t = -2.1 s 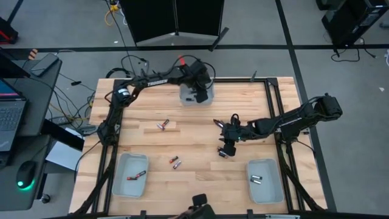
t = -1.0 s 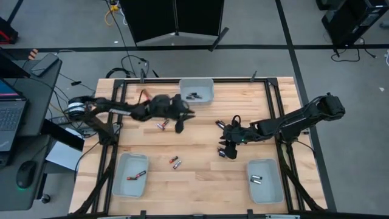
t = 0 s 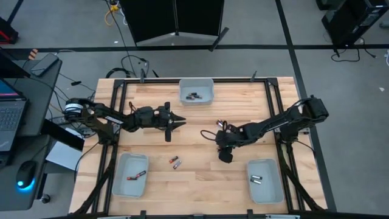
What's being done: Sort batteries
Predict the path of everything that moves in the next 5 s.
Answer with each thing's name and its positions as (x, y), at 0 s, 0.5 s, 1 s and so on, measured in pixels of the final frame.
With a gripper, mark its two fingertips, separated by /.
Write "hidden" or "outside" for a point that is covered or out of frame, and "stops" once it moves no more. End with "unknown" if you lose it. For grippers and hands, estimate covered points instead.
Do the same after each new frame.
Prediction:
robot's right gripper: (220, 148)/(221, 144) (220, 150)/(221, 145) (222, 149)/(223, 145) (224, 147)/(225, 143) (226, 144)/(227, 141) (219, 138)/(220, 135) (204, 104)/(205, 101) (200, 94)/(200, 92) (201, 96)/(201, 94) (200, 97)/(202, 94) (194, 90)/(194, 89)

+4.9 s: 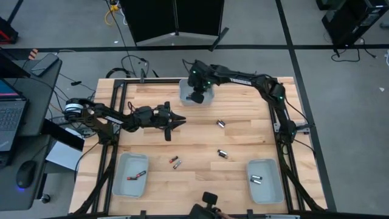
robot's left gripper: (186, 119)/(187, 122) (182, 122)/(182, 122) (168, 121)/(169, 124) (165, 118)/(168, 123) (166, 120)/(168, 123) (178, 118)/(178, 119) (163, 148)/(163, 150) (137, 172)/(137, 174) (134, 171)/(134, 173) (135, 172)/(135, 178) (152, 173)/(152, 173)
robot's right gripper: (195, 91)/(195, 89) (200, 97)/(200, 97) (205, 113)/(205, 112) (207, 116)/(207, 116) (207, 116)/(207, 116) (207, 117)/(207, 117) (205, 119)/(205, 119) (203, 122)/(203, 122) (201, 125)/(201, 125) (202, 126)/(202, 124) (216, 126)/(217, 124)

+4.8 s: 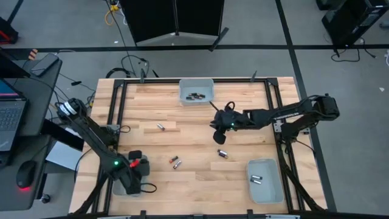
robot's left gripper: (144, 173)/(144, 175) (160, 169)/(160, 169) (161, 168)/(161, 168) (167, 169)/(167, 169) stops
robot's right gripper: (210, 126)/(211, 123) (218, 128)/(220, 125) (220, 122)/(222, 119) (220, 115)/(221, 111) (218, 110)/(219, 105) (215, 108)/(216, 103) (216, 106)/(217, 101) (219, 110)/(219, 105) (215, 114)/(217, 109) (211, 114)/(213, 110) (204, 114)/(208, 109)

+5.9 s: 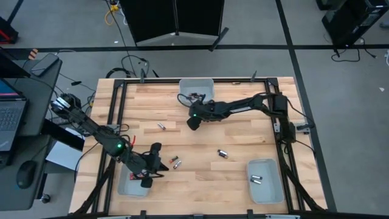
silver battery: (162, 126) (162, 125) (164, 123) (167, 120) (170, 116) (174, 112) (178, 107) (180, 105) stops
robot's left gripper: (168, 170)/(168, 170) (168, 170)/(168, 170) (171, 166)/(171, 166) (175, 160)/(175, 161) (177, 158)/(177, 158) (177, 157)/(177, 157) (177, 157)/(177, 157) (177, 157)/(177, 157) (174, 130)/(174, 130) (179, 113)/(181, 116) (178, 104)/(185, 110)
robot's right gripper: (194, 116)/(200, 111) (197, 117)/(200, 115) (209, 128)/(210, 127) (239, 162)/(239, 159) (258, 172)/(259, 170) (259, 173)/(261, 169) (253, 167)/(257, 159) (226, 165)/(228, 157) (219, 158)/(221, 151) stops

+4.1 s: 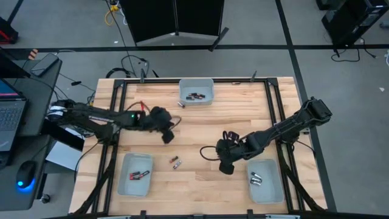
silver battery: (181, 105) (181, 105) hidden hidden hidden hidden (184, 131) (189, 138) (192, 145) (194, 149) (194, 151)
robot's left gripper: (174, 125)/(174, 125) (178, 108)/(182, 113) (178, 103)/(185, 110) (179, 102)/(186, 108) (180, 104)/(184, 107) (180, 110)/(181, 111) (182, 126)/(183, 127) (190, 138)/(190, 140) (195, 148)/(194, 149) stops
robot's right gripper: (219, 158)/(221, 150) (219, 158)/(221, 150) (218, 158)/(220, 151) (218, 158)/(219, 151) (218, 158)/(219, 151) (218, 158)/(219, 152) (209, 162)/(210, 156) (198, 145)/(199, 139) (197, 152)/(197, 144) (195, 156)/(195, 149) (194, 154)/(194, 151)

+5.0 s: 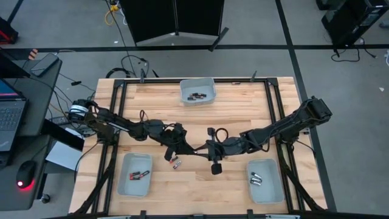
silver battery: (194, 151) (199, 150) hidden hidden hidden hidden (261, 174) stops
robot's left gripper: (195, 151)/(195, 152) (197, 147)/(195, 152) (197, 146)/(194, 152) (197, 147)/(194, 153) (197, 147)/(193, 153) stops
robot's right gripper: (194, 154)/(194, 151) (201, 151)/(201, 148) (239, 167)/(239, 164) (266, 175)/(267, 173) (266, 174)/(267, 172) (260, 172)/(262, 165) (233, 163)/(236, 155) (227, 161)/(230, 153) (225, 161)/(228, 154) (225, 162)/(226, 159) (219, 168)/(219, 166)

